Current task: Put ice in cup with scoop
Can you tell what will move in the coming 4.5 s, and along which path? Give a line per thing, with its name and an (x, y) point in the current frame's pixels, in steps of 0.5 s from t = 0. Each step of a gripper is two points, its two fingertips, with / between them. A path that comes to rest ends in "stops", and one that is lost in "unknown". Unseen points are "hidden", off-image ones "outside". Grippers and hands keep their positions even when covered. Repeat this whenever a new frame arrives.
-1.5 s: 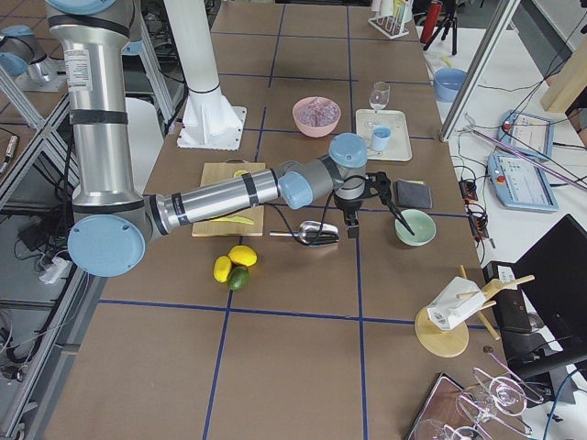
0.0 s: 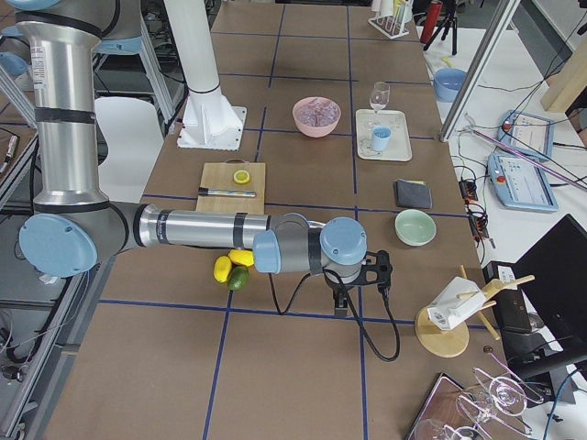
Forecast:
robot's right gripper: (340, 274)/(340, 308) (325, 273)/(323, 307) (319, 281)/(316, 314) (320, 283)/(318, 316) stops

